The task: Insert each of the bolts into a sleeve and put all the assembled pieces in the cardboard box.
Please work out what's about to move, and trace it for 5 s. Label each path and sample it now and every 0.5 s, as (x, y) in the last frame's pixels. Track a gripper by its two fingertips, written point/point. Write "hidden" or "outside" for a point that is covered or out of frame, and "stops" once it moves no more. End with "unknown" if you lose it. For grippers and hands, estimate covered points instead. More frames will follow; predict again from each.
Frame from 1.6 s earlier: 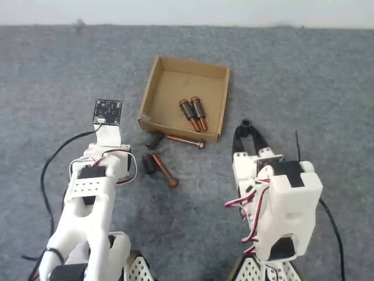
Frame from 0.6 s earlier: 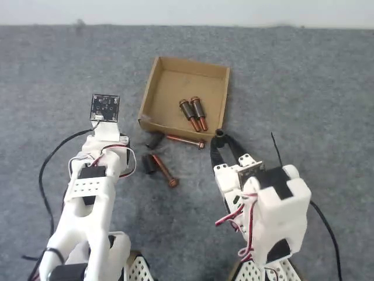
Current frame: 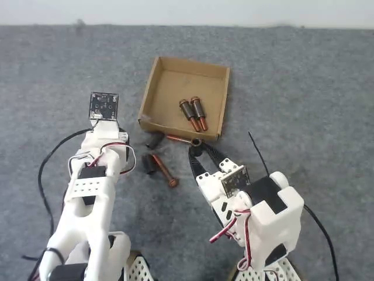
copper bolt: hidden hidden (128, 114) (146, 109) (157, 113) (169, 117) (170, 121) (172, 133) (172, 138) (169, 135) (167, 132)
black sleeve: (196, 147) (195, 148) (193, 149) (193, 149) (192, 150) (190, 151) (187, 154) (185, 159) stops
left gripper: (113, 130)/(120, 130) (115, 117)/(124, 116) (123, 108)/(133, 106) (141, 105)/(152, 104) (153, 110)/(164, 109) (165, 114)/(176, 114) (165, 118)/(177, 118) (168, 128)/(180, 130) (167, 133)/(180, 135) (164, 130)/(177, 131) (162, 127)/(175, 128)
right gripper: (191, 150)/(203, 145) (189, 151)/(202, 146) (188, 152)/(200, 147) (188, 152)/(200, 147) (186, 154)/(199, 148) (184, 155)/(197, 149) (181, 158)/(194, 152) (180, 162)/(192, 156) stops

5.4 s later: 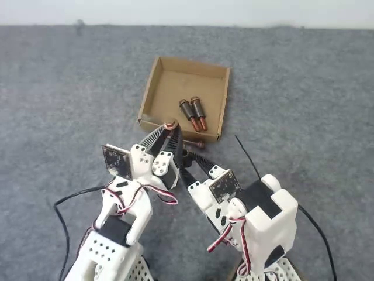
copper bolt: (170, 131) (171, 131) (177, 135) (177, 135) (173, 133) (175, 139) (177, 146) (180, 152) (183, 156) (187, 158) (188, 157)
left gripper: (165, 126)/(178, 126) (165, 126)/(178, 127) (172, 130)/(185, 132) (172, 130)/(185, 132) (168, 128)/(181, 130) (170, 134)/(183, 136) (172, 141)/(184, 144) (174, 148)/(187, 151) (175, 149)/(192, 153) (176, 147)/(197, 153) (176, 146)/(196, 152)

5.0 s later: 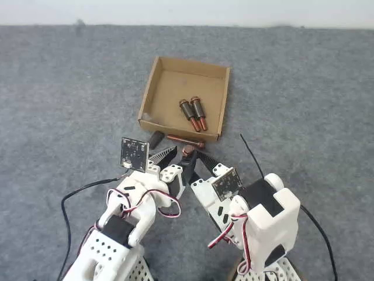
copper bolt: (188, 157) (189, 157) (189, 157) (189, 157) (189, 157) (189, 157) (189, 157) (189, 157) (198, 149) (207, 134) (213, 119)
black sleeve: (189, 157) (189, 157) (189, 157) (189, 157) (189, 157) (189, 157) (189, 157) (189, 157) (198, 149) (207, 134) (213, 118)
left gripper: (176, 146)/(196, 152) (161, 138)/(179, 139) (150, 136)/(165, 137) (132, 134)/(140, 134) (121, 141)/(125, 140) (119, 150)/(123, 149) (110, 154)/(114, 153) (106, 150)/(111, 150) (109, 155)/(113, 154) (113, 159)/(117, 159) (113, 160)/(117, 160)
right gripper: (184, 159)/(196, 153) (184, 159)/(196, 153) (184, 159)/(196, 153) (184, 159)/(196, 153) (184, 159)/(196, 153) (184, 159)/(196, 153) (184, 159)/(196, 153) (184, 159)/(196, 153) (193, 151)/(205, 145) (202, 135)/(215, 131) (206, 119)/(220, 115)

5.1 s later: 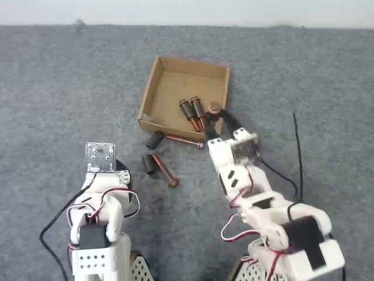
copper bolt: (214, 115) (209, 104) (206, 101) (210, 105) (208, 109) hidden hidden (207, 108) stops
black sleeve: (214, 115) (208, 102) (206, 98) (210, 101) (207, 105) hidden hidden (206, 103) stops
left gripper: (113, 160)/(117, 160) (113, 160)/(117, 160) (113, 160)/(117, 160) (113, 160)/(117, 160) (113, 160)/(117, 160) (111, 160)/(116, 159) (102, 158)/(106, 157) (92, 156)/(97, 154) stops
right gripper: (207, 116)/(221, 112) (202, 105)/(215, 101) (200, 102)/(213, 98) (204, 104)/(218, 101) (203, 110)/(220, 106) (199, 129)/(215, 125) (187, 145)/(203, 140) (175, 161)/(190, 154) (165, 164)/(179, 157) (156, 164)/(170, 156) (151, 166)/(165, 157)

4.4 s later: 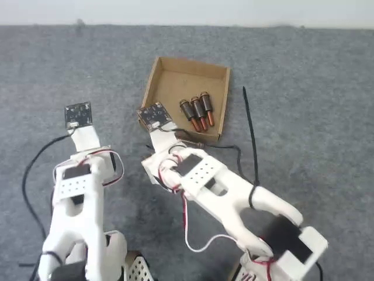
black sleeve: (149, 163) hidden hidden hidden hidden hidden hidden (150, 174) (177, 163) (204, 157) (232, 166)
right gripper: (157, 164)/(171, 156) (152, 166)/(166, 157) (147, 167)/(162, 158) (144, 169)/(159, 159) (143, 170)/(157, 160) (143, 172)/(154, 164) (143, 172)/(154, 164) (144, 175)/(154, 168) (171, 164)/(182, 158) (198, 157)/(210, 153) (226, 165)/(239, 163)

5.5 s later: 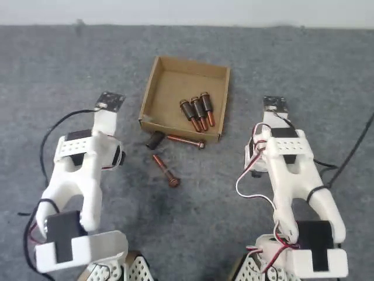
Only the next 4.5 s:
black sleeve: (257, 169) (266, 158) stops
copper bolt: (167, 171) (167, 171) (167, 171) (168, 171) (166, 173) (167, 174) hidden (155, 176) stops
left gripper: (100, 156)/(119, 159) (141, 166)/(153, 184) (159, 164)/(160, 185) (167, 161)/(166, 176) (166, 166)/(165, 181) (171, 170)/(170, 180) (170, 170)/(172, 177) (155, 172)/(162, 174) (153, 173)/(160, 174) (150, 172)/(157, 172)
right gripper: (250, 167)/(263, 167) (260, 155)/(273, 156) stops

